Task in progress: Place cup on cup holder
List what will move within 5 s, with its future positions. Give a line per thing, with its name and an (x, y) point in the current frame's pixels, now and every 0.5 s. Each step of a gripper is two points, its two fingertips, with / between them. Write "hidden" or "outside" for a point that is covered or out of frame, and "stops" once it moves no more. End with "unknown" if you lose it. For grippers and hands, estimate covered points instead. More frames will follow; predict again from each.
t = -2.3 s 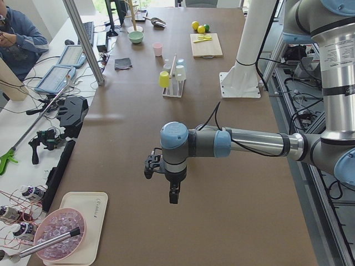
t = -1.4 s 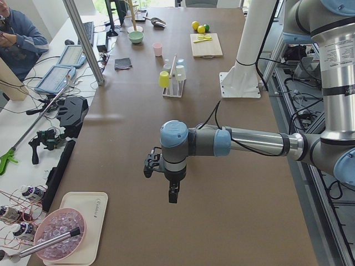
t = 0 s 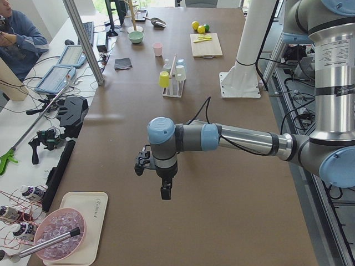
robot's left gripper: (169, 198)/(172, 178) (144, 177)/(147, 158) (137, 164)/(140, 148) (149, 148)/(153, 134) (160, 145)/(165, 132) (163, 141)/(168, 128) (169, 140)/(174, 128) (173, 142)/(178, 130) (176, 143)/(181, 132) (178, 144)/(182, 133) (179, 144)/(184, 133)
robot's right gripper: (179, 7)/(180, 2) (178, 7)/(179, 2) (176, 7)/(177, 2) (175, 6)/(176, 1) (174, 6)/(175, 1) (166, 7)/(167, 2) (155, 19)/(155, 14) (142, 25)/(143, 20) (136, 33)/(137, 28) (136, 43)/(137, 37) (139, 49)/(138, 43)

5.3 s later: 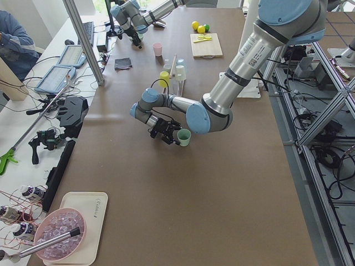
light green cup: (184, 137) (184, 137) (184, 137) (184, 137) (184, 137) (184, 137) (178, 131) (173, 125) (167, 120) (161, 116) (155, 108)
pink cup: (158, 49) (158, 49) (158, 49) (158, 49) (158, 49) (158, 49) (158, 49) (158, 48) (157, 47) (150, 41) (145, 33)
robot's left gripper: (180, 144)/(185, 133) (180, 143)/(185, 132) (181, 143)/(186, 132) (182, 144)/(187, 133) (182, 144)/(187, 133) (184, 142)/(188, 133) (184, 142)/(188, 134) (176, 136)/(180, 128) (165, 127)/(169, 118) (156, 121)/(162, 114) (150, 115)/(158, 108)
robot's right gripper: (141, 49)/(140, 43) (144, 51)/(144, 46) (147, 54)/(147, 48) (151, 55)/(151, 50) (154, 56)/(155, 51) (157, 55)/(157, 50) (159, 56)/(159, 51) (160, 56)/(159, 50) (159, 54)/(159, 50) (154, 49)/(154, 45) (140, 39)/(140, 35)

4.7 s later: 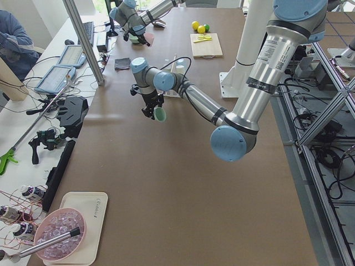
light green cup: (159, 114) (154, 105) (150, 95) (153, 81) (159, 73) (170, 71) (181, 70) (183, 67) (182, 66) (180, 66) (179, 66)
pink cup: (148, 39) (144, 31) (140, 23) (145, 26) (148, 30) (152, 35) (155, 39) (155, 41) (155, 42) (155, 45) (162, 49)
robot's left gripper: (153, 119)/(160, 112) (149, 112)/(158, 106) (145, 99)/(155, 95) (147, 83)/(156, 80) (156, 74)/(165, 70) (168, 71)/(175, 67) (177, 76)/(184, 70) (180, 73)/(186, 68) (180, 70)/(185, 66) (177, 71)/(182, 66) (175, 71)/(180, 67)
robot's right gripper: (149, 47)/(150, 42) (138, 36)/(138, 33) (140, 31)/(139, 28) (147, 34)/(144, 31) (147, 38)/(143, 34) (152, 42)/(147, 38) (154, 44)/(148, 41) (154, 46)/(148, 42) (154, 45)/(148, 41) (152, 47)/(147, 44) (160, 51)/(155, 49)

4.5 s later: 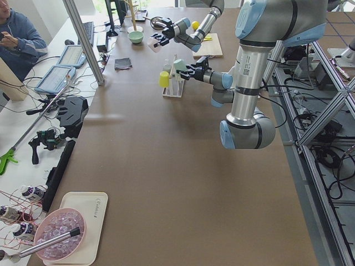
light green cup: (180, 66) (179, 66) (178, 66) (178, 66) (178, 67) (178, 72) (178, 77) (178, 81) (179, 81) (179, 81) hidden
pink cup: (155, 45) (162, 49) (163, 52) (163, 54) (163, 55) (164, 56) (165, 57) (166, 57) (166, 60) stops
robot's left gripper: (177, 71)/(182, 66) (175, 71)/(180, 67) (174, 71)/(180, 66) (174, 71)/(179, 67) (174, 72)/(179, 67) (174, 72)/(179, 67) (174, 74)/(181, 67) (174, 72)/(181, 64) (168, 60)/(176, 53) (155, 55)/(164, 50) (146, 59)/(155, 54)
robot's right gripper: (152, 47)/(147, 44) (161, 52)/(155, 49) (162, 56)/(156, 53) (161, 58)/(155, 55) (163, 58)/(156, 56) (164, 59)/(158, 57) (165, 59)/(159, 57) (167, 59)/(159, 57) (167, 58)/(158, 56) (160, 51)/(151, 48) (150, 46)/(143, 42)

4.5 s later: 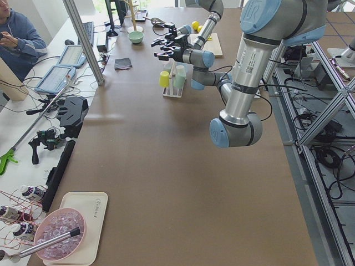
robot's left gripper: (155, 54)/(163, 50) (146, 59)/(155, 54) (140, 79)/(148, 70) (142, 113)/(147, 101) (152, 150)/(150, 135) (158, 183)/(153, 165) (159, 191)/(155, 172) (159, 191)/(155, 172) (165, 189)/(161, 170) (167, 190)/(163, 171) (168, 190)/(163, 172)
robot's right gripper: (160, 51)/(151, 48) (150, 46)/(143, 42) (152, 43)/(146, 38) (160, 35)/(155, 29) (164, 31)/(161, 26) (164, 20)/(165, 15) (170, 15)/(172, 9) (179, 9)/(180, 4) stops

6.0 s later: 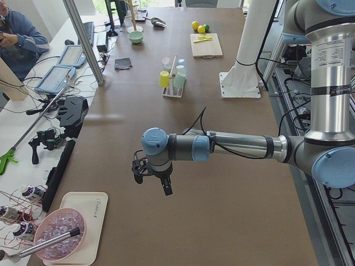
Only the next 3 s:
robot's left gripper: (168, 191)/(164, 172) (169, 192)/(165, 173) (171, 193)/(166, 174) (172, 193)/(168, 173) (173, 196)/(172, 176) (176, 202)/(177, 181) (177, 204)/(176, 183)

